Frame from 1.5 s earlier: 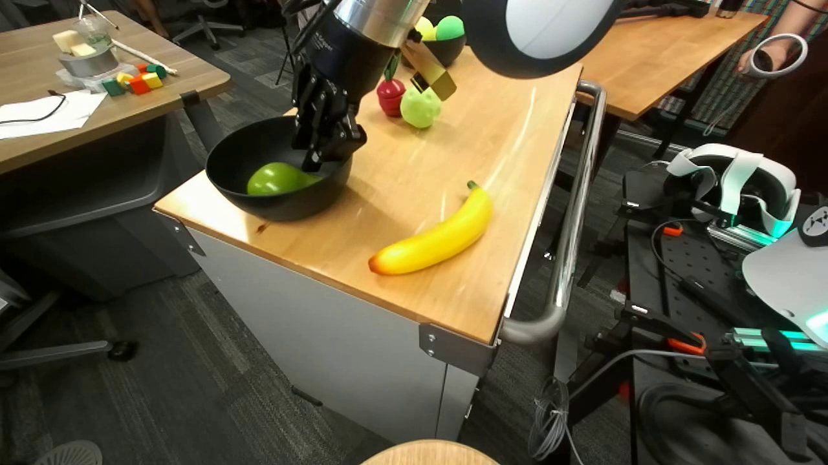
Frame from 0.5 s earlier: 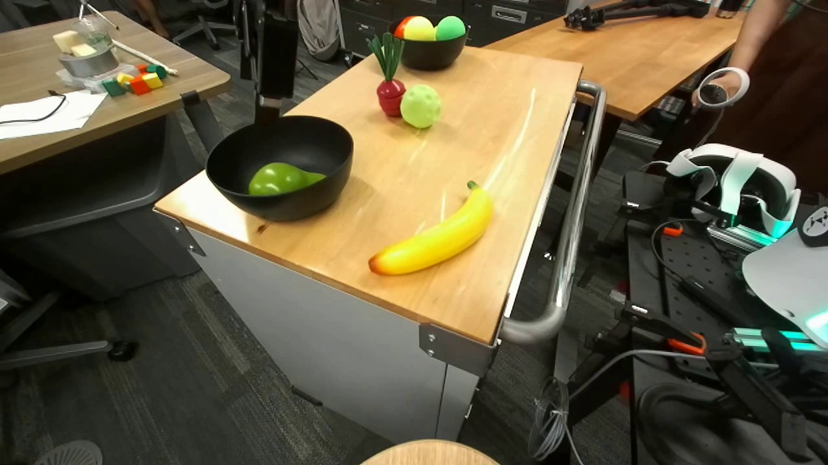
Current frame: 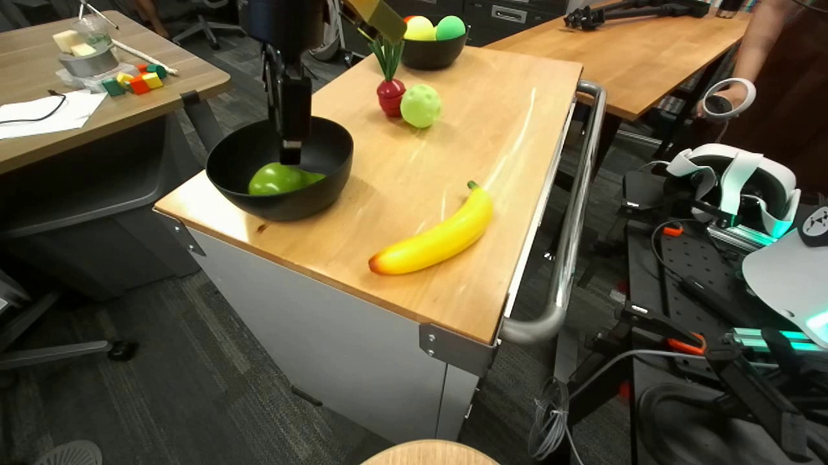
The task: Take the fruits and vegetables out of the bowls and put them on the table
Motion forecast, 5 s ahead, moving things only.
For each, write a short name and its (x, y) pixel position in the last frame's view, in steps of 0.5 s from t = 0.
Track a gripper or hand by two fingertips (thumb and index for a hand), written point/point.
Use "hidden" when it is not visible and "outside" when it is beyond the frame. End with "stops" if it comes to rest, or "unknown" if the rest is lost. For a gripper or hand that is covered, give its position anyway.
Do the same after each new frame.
green pear: (282, 182) (286, 173) (289, 165) (284, 152) (240, 124) (317, 64) (450, 46) (487, 91) (483, 104) (476, 129) (489, 125)
human hand: (717, 101)/(700, 112) (714, 102)/(698, 113) (711, 103)/(695, 113) (709, 103)/(693, 114) outside outside outside (815, 41)/(799, 53) (811, 38)/(795, 49) (800, 15)/(785, 25) outside
gripper: (278, 126)/(290, 164) (266, 152)/(276, 190) (277, 163)/(283, 194) (289, 145)/(292, 171) (240, 119)/(247, 146) (270, 54)/(307, 87) (425, 42)/(469, 70) (466, 85)/(504, 110) (466, 96)/(499, 120) (464, 84)/(506, 111) outside/(493, 3)

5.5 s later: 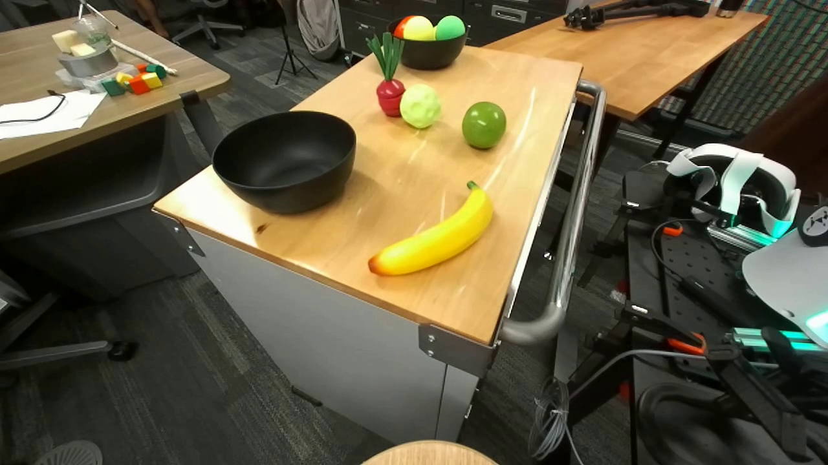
yellow lemon: (419, 31) (419, 31) (419, 31) (419, 31) (419, 31) (419, 31) (421, 34) (427, 40) stops
gripper: outside outside outside outside outside (429, 8)/(418, 22) (429, 17)/(412, 29) (430, 26)/(411, 38) (431, 28)/(415, 37) (452, 4)/(433, 22) (463, 10)/(444, 27)

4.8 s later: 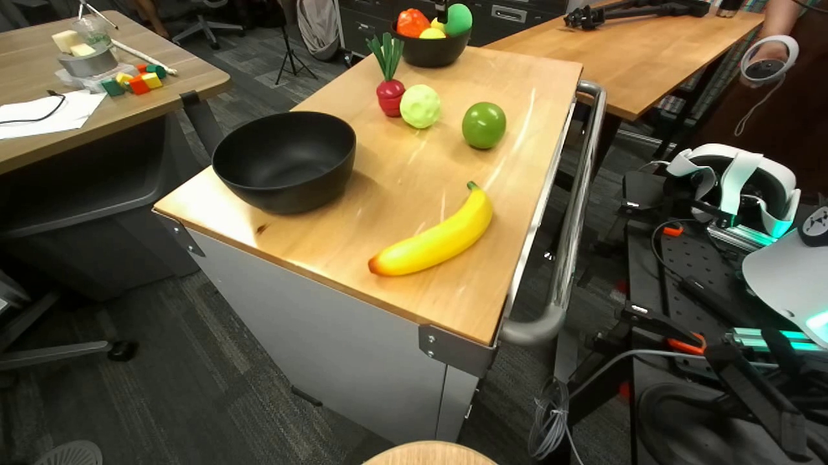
round green lime: (458, 19) (456, 20) (450, 3) (459, 15) (469, 60) (469, 70) stops
human hand: (762, 67)/(744, 79) (770, 56)/(752, 66) outside outside outside outside (719, 6)/(706, 15) (756, 9)/(744, 20) (754, 28)/(739, 40) (747, 7)/(732, 19) (717, 22)/(699, 41)
gripper: (463, 5)/(443, 22) (460, 23)/(447, 34) (450, 7)/(440, 15) (452, 11)/(451, 18) (460, 63)/(468, 74) (461, 55)/(482, 74) outside outside outside outside (459, 13)/(429, 7)

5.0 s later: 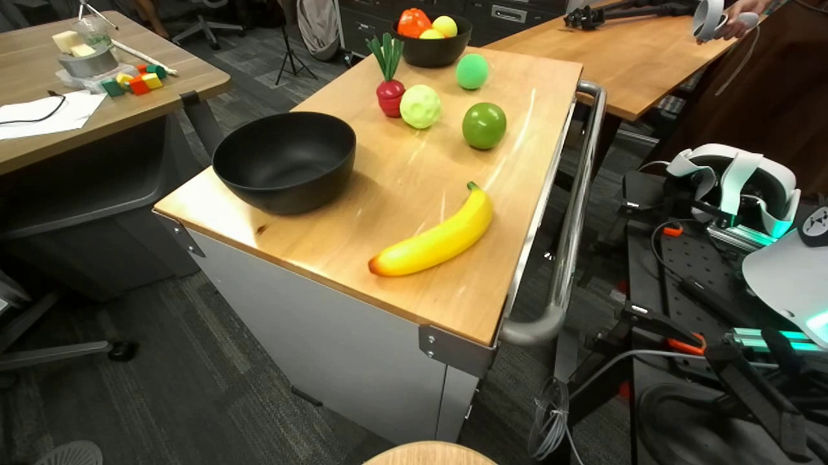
round green lime: (472, 71) (472, 71) (472, 71) (472, 71) (472, 71) (472, 71) (472, 71) (472, 71) (482, 72) (489, 71) (490, 70)
yellow lemon: (432, 41) (432, 41) (432, 41) (432, 41) (435, 41) (436, 43) (439, 32) (462, 18) (489, 31) (505, 36) (511, 28)
human hand: (717, 22)/(699, 41) (722, 10)/(705, 26) (727, 9)/(712, 26) (733, 25)/(720, 42) (730, 39)/(718, 55) (728, 34)/(718, 50) outside outside outside outside outside
gripper: (459, 13)/(429, 7) (444, 33)/(406, 19) (438, 22)/(399, 2) (454, 23)/(415, 6) (450, 51)/(415, 39) (444, 60)/(420, 53) (447, 48)/(424, 41) (470, 27)/(451, 23) (488, 49)/(478, 50) (506, 44)/(504, 51) (511, 36)/(506, 42)

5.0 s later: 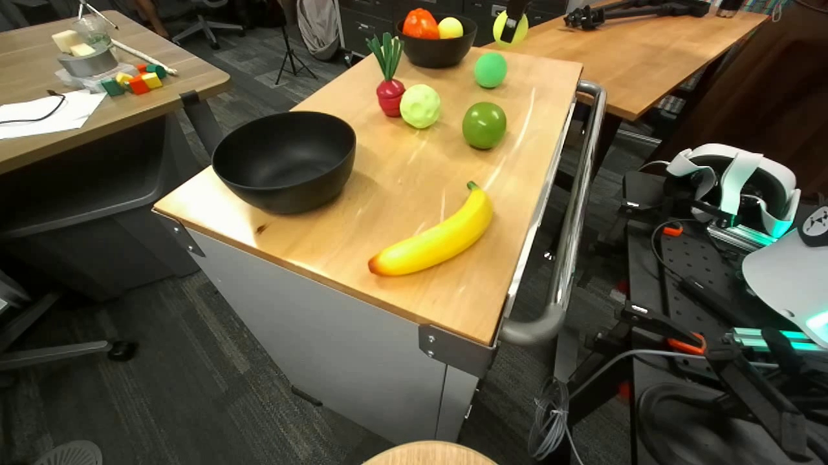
yellow lemon: (511, 28) (517, 15) (512, 27) (506, 41) (502, 49) stops
human hand: outside outside outside outside outside outside (736, 40)/(724, 58) (736, 62)/(724, 79) (741, 52)/(729, 71) (746, 40)/(736, 62) (744, 57)/(735, 79)
gripper: (511, 36)/(506, 42) (519, 21)/(511, 26) (513, 43)/(501, 47) (514, 47)/(496, 55) outside outside outside (468, 7)/(454, 22) (452, 17)/(440, 32) (455, 2)/(446, 22) (443, 4)/(436, 25)

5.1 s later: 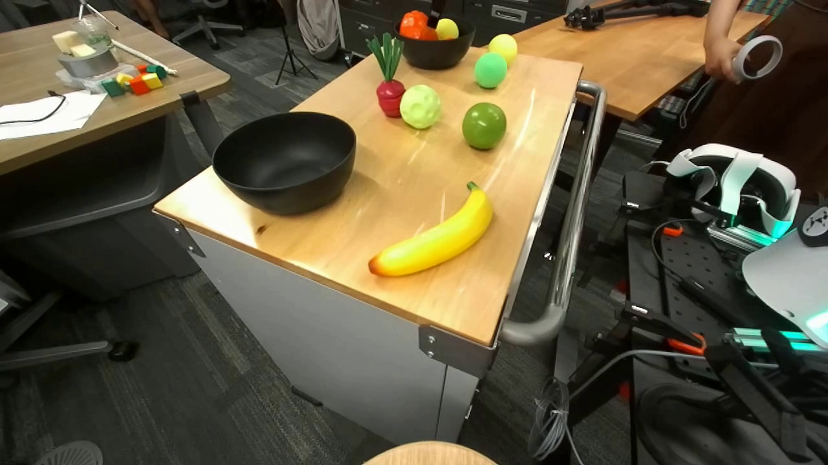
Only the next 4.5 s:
yellow lemon: (445, 32) (445, 32) (445, 34) (443, 36) (439, 33) (446, 3) (459, 45) (467, 79) (417, 81) (406, 75)
human hand: (744, 59)/(735, 81) (748, 60)/(738, 82) (753, 74)/(744, 94) (759, 68)/(748, 88) (782, 22)/(770, 42) outside (823, 12)/(811, 25) outside outside (763, 0)/(749, 9)
gripper: (440, 6)/(433, 26) (434, 16)/(428, 36) (445, 22)/(439, 42) (442, 42)/(436, 58) (438, 41)/(433, 52) (444, 0)/(441, 16) (452, 51)/(458, 66) (467, 66)/(480, 85) outside/(481, 19) outside

